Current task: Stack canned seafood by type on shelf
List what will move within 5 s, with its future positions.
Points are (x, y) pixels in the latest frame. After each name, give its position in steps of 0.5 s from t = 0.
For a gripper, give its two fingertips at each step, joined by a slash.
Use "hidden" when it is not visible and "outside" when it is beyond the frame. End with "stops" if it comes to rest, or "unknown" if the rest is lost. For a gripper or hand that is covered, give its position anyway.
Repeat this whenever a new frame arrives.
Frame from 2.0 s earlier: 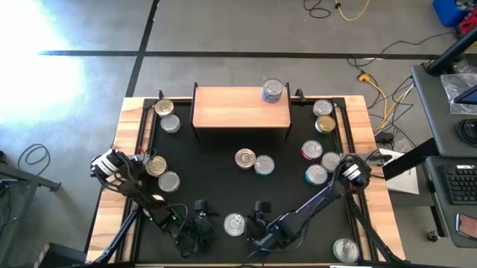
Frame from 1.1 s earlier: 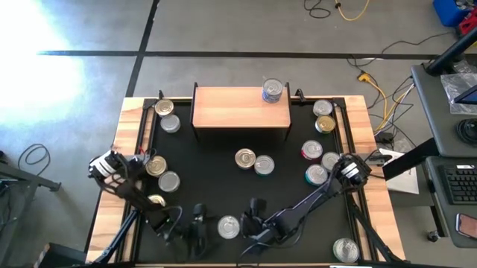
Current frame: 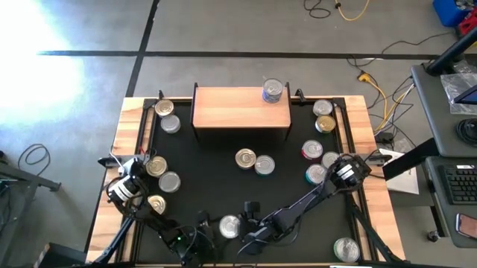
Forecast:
pink-labelled can with silver lid: (230, 226) (231, 227) (232, 202) (234, 144) (239, 114) (244, 114) (248, 113) (252, 115) (257, 117) (265, 115) (271, 113)
left gripper: (224, 217)/(227, 242) (227, 217)/(230, 241) (227, 193)/(230, 215) (229, 141)/(230, 153) (235, 125)/(235, 109) (237, 125)/(238, 108) (239, 124)/(240, 108) (237, 125)/(236, 107) (229, 135)/(227, 115) (219, 151)/(218, 130) (210, 157)/(209, 134)
right gripper: (233, 216)/(228, 238) (233, 217)/(229, 239) (243, 197)/(239, 216) (247, 157)/(245, 168) (242, 128)/(241, 108) (244, 126)/(244, 107) (246, 125)/(247, 106) (249, 125)/(250, 106) (253, 126)/(256, 107) (260, 124)/(265, 106) (266, 123)/(271, 104)

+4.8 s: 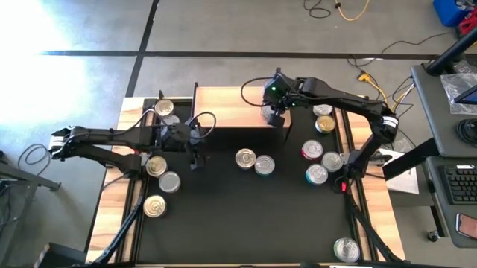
red-labelled can with silver lid: (312, 150) (312, 150) (312, 150) (312, 150) (312, 150) (312, 150) (312, 150) (312, 150) (310, 151) (304, 152) (291, 179)
left gripper: (211, 157)/(209, 135) (208, 158)/(209, 134) (203, 161)/(208, 136) (197, 188)/(206, 162) (198, 211)/(207, 188) (202, 223)/(215, 202) (220, 209)/(221, 187) (226, 198)/(223, 177) (232, 204)/(230, 182) (236, 220)/(238, 198) (232, 232)/(235, 210)
right gripper: (266, 123)/(271, 104) (266, 123)/(271, 104) (271, 125)/(274, 103) (259, 140)/(260, 121) (270, 177)/(267, 197) (292, 194)/(288, 212) (303, 184)/(299, 204) (305, 167)/(299, 185) (297, 153)/(289, 164) (297, 146)/(287, 165) (288, 169)/(279, 190)

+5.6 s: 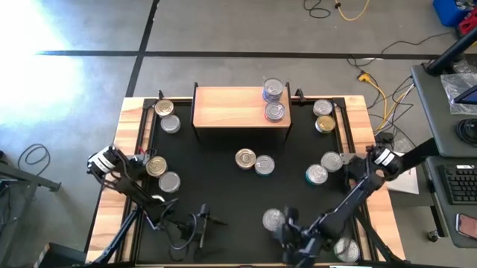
red-labelled can with silver lid: (274, 220) (274, 220) (274, 220) (273, 218) (271, 216) (264, 217) (270, 219) (276, 222) (273, 222) (261, 216) (253, 208)
left gripper: (224, 248)/(229, 224) (227, 251)/(231, 226) (230, 251)/(234, 227) (235, 247)/(235, 223) (238, 243)/(235, 219) (239, 238)/(235, 215) (237, 241)/(234, 217) (236, 243)/(232, 219) (237, 249)/(236, 224) (241, 253)/(239, 227) (239, 242)/(234, 217)
right gripper: (274, 209)/(265, 229) (282, 223)/(273, 243) (282, 215)/(273, 236) (280, 209)/(272, 230) (282, 204)/(276, 226) (269, 207)/(262, 228) (273, 209)/(266, 230) (277, 211)/(269, 231) (274, 211)/(266, 232) (264, 210)/(257, 230) (259, 209)/(254, 228)

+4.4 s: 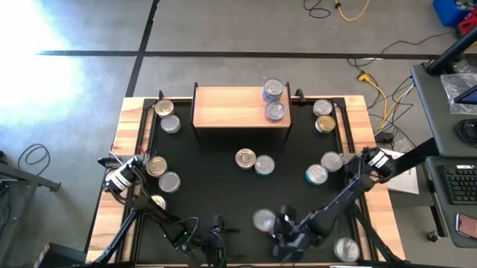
red-labelled can with silver lid: (264, 220) (253, 208) (251, 210) (248, 212) (246, 212) (247, 210) (249, 211) (252, 212) (256, 211) (268, 178) (277, 138)
left gripper: (241, 256)/(241, 230) (238, 243)/(234, 218) (240, 237)/(234, 214) (241, 231)/(233, 210) (243, 228)/(234, 207) (246, 227)/(237, 206) (249, 226)/(241, 205) (253, 224)/(245, 203) (256, 222)/(250, 201) (266, 192)/(261, 171) (275, 152)/(271, 132)
right gripper: (266, 210)/(258, 231) (260, 209)/(254, 229) (258, 207)/(252, 227) (255, 205)/(250, 225) (253, 203)/(249, 224) (251, 201)/(248, 223) (252, 201)/(248, 223) (252, 202)/(250, 223) (259, 202)/(257, 223) (276, 180)/(274, 200) (282, 153)/(280, 168)

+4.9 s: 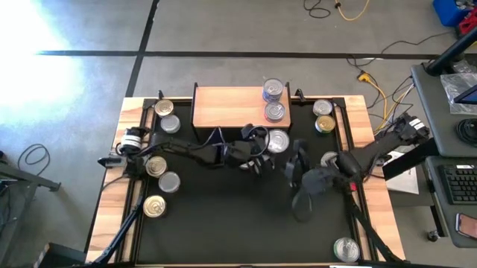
red-labelled can with silver lid: (277, 141) (277, 125) (274, 111) (274, 106) (273, 108) (271, 105) (274, 106) stops
left gripper: (275, 156)/(271, 136) (274, 136)/(272, 116) (275, 121)/(273, 102) (278, 116)/(274, 98) (275, 118)/(272, 99) (274, 115)/(271, 96) (275, 116)/(273, 97) (277, 117)/(274, 98) stops
right gripper: (282, 157)/(279, 176) (281, 136)/(281, 132) (276, 116)/(274, 107) (278, 110)/(274, 101) (271, 115)/(270, 102) (269, 113)/(268, 100) (271, 115)/(270, 100) stops

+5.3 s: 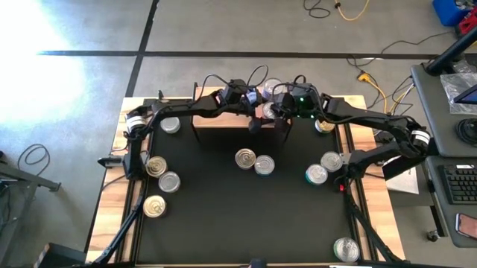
left gripper: (275, 121)/(272, 101) (276, 120)/(273, 101) (276, 121)/(277, 100) (270, 123)/(275, 100) (271, 126)/(276, 104) (266, 132)/(268, 111) (259, 138)/(258, 118) (256, 142)/(254, 122) (256, 145)/(254, 125) (254, 154)/(252, 134) (243, 187)/(244, 166)
right gripper: (272, 118)/(271, 104) (276, 119)/(272, 107) (282, 119)/(279, 107) (284, 119)/(282, 108) (291, 121)/(288, 110) (286, 124)/(285, 111) (278, 128)/(278, 112) (277, 128)/(277, 111) (281, 125)/(280, 110) (283, 127)/(281, 116) (277, 150)/(274, 154)

